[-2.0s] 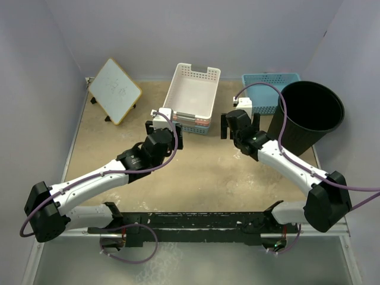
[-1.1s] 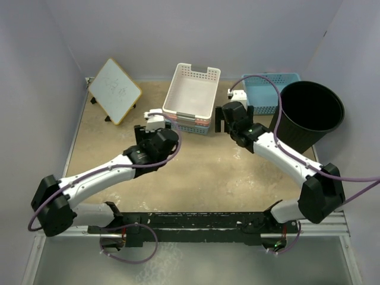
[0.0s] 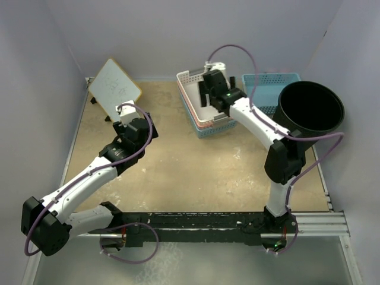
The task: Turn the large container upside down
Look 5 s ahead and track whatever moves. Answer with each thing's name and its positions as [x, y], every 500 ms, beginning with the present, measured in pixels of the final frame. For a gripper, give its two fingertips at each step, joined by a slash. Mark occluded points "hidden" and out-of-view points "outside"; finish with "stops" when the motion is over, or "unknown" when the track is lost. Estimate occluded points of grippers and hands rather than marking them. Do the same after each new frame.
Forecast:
white perforated basket: [206, 99] [209, 97] [211, 94] [196, 73] [162, 109] [143, 136] [147, 140] [148, 146] [143, 158] [118, 172] [115, 172]
robot's left gripper: [132, 131]/[150, 125] [131, 131]/[150, 125] [131, 131]/[150, 125] [116, 119]/[137, 112] [81, 97]/[102, 82] [93, 96]/[114, 84] [98, 98]/[119, 86] [100, 99]/[121, 87] [108, 102]/[129, 92] [112, 102]/[133, 93] [121, 109]/[141, 101]
robot's right gripper: [208, 100]/[229, 96] [190, 105]/[196, 103] [196, 103]/[196, 103] [196, 75]/[196, 75] [166, 116]/[166, 116] [140, 146]/[140, 146] [149, 145]/[149, 145] [165, 133]/[169, 135] [158, 150]/[165, 149] [131, 169]/[138, 167] [178, 126]/[191, 122]

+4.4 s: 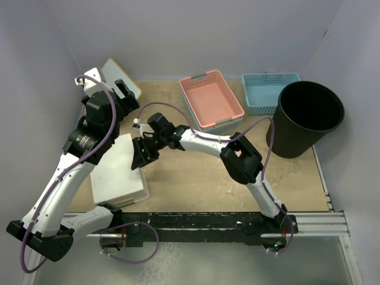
white perforated basket: [118, 172] [115, 172] [112, 172] [105, 173] [101, 172] [98, 172] stops
pink perforated basket: [212, 101] [212, 101] [212, 101] [209, 103] [196, 109] [184, 115] [147, 142] [156, 157] [164, 150] [171, 141] [179, 136]
robot's left gripper: [112, 102]/[132, 93] [117, 107]/[137, 98] [142, 152]/[159, 148] [124, 154]/[140, 148] [121, 132]/[137, 124] [113, 116]/[130, 107] [91, 105]/[109, 93] [94, 106]/[111, 94] [98, 108]/[115, 97] [100, 110]/[117, 98] [103, 112]/[120, 101]
robot's right gripper: [133, 168]/[140, 166] [173, 131]/[184, 128] [190, 113]/[203, 109] [197, 113]/[197, 112] [200, 92]/[201, 92] [181, 122]/[182, 122] [156, 149]/[156, 149] [162, 157]/[162, 157] [175, 142]/[175, 143] [179, 139]/[182, 142] [188, 133]/[188, 133]

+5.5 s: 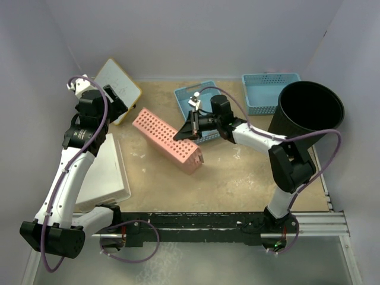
pink perforated basket: [168, 140] [152, 153] [154, 146] [153, 158] stops
blue perforated basket: [205, 111] [205, 111] [205, 111] [205, 111] [205, 111] [204, 107] [198, 91] [182, 111] [185, 116] [190, 113] [195, 118]
robot's left gripper: [104, 112]/[122, 102] [106, 112]/[123, 102] [106, 113]/[123, 102] [108, 115]/[125, 104] [127, 127]/[145, 120] [130, 128]/[148, 121] [132, 126]/[150, 119] [133, 124]/[151, 118] [133, 124]/[151, 118] [134, 125]/[152, 118] [137, 124]/[155, 118]
robot's right gripper: [174, 139]/[174, 139] [162, 145]/[162, 145] [165, 135]/[169, 138] [179, 148]/[185, 149] [184, 120]/[195, 117] [190, 126]/[191, 126] [192, 101]/[193, 101] [180, 116]/[180, 116] [192, 114]/[193, 116] [202, 108]/[206, 113] [217, 111]/[229, 115]

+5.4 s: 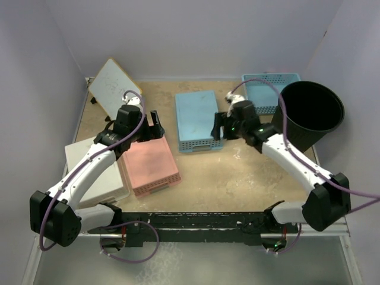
blue perforated basket: [198, 121] [194, 110] [193, 103] stops
blue perforated basket: [271, 94] [271, 94] [271, 94] [271, 94] [273, 94] [271, 92] [260, 84] [238, 90] [211, 122] [205, 141] [205, 145]
robot's left gripper: [145, 134]/[164, 131] [140, 135]/[159, 131] [141, 135]/[161, 132] [178, 141]/[197, 146] [176, 141]/[196, 146] [176, 141]/[196, 146] [176, 142]/[195, 147] [178, 142]/[197, 146] [158, 120]/[178, 120] [156, 119]/[177, 118] [159, 120]/[179, 119]
robot's right gripper: [212, 133]/[227, 132] [193, 137]/[208, 135] [199, 111]/[216, 108] [232, 103]/[247, 102] [237, 104]/[251, 102] [244, 103]/[251, 102] [244, 95]/[245, 95] [232, 98]/[233, 98] [220, 127]/[220, 127] [216, 144]/[216, 145] [221, 134]/[227, 137]

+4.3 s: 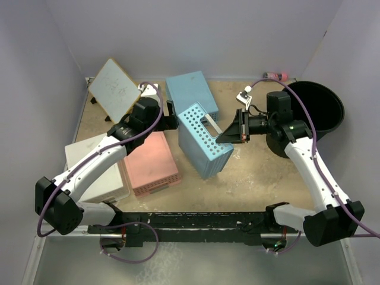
blue perforated basket: [205, 140] [205, 143] [206, 149] [208, 152] stops
large black bin: [304, 119] [304, 119] [304, 119] [304, 119] [304, 119] [281, 105] [252, 90] [239, 90] [242, 93] [253, 88] [259, 89]
robot's left gripper: [157, 120]/[177, 119] [157, 120]/[177, 119] [163, 122]/[183, 122] [175, 126]/[194, 128] [179, 130]/[199, 134] [176, 131]/[196, 134] [174, 130]/[194, 132] [171, 128]/[191, 131] [170, 130]/[191, 132] stops
robot's right gripper: [217, 140]/[217, 141] [217, 143]/[218, 144] [235, 136]/[247, 138] [249, 126]/[262, 127] [267, 98]/[289, 101] [276, 102]/[276, 102] [253, 70]/[253, 70] [252, 80]/[252, 81] [258, 95]/[258, 95] [269, 110]/[269, 110] [271, 117]/[270, 117]

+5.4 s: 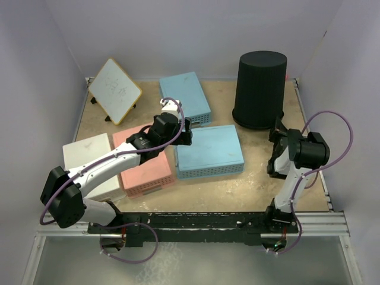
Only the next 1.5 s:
blue perforated basket: [209, 152] [203, 160] stops
large black bin: [259, 90] [253, 106] stops
robot's left gripper: [172, 132]/[192, 135] [172, 133]/[192, 135] [167, 131]/[188, 133] [154, 123]/[177, 123]
robot's right gripper: [274, 121]/[274, 122] [274, 127]/[271, 135] [283, 120]/[287, 136] [293, 131]/[303, 149]

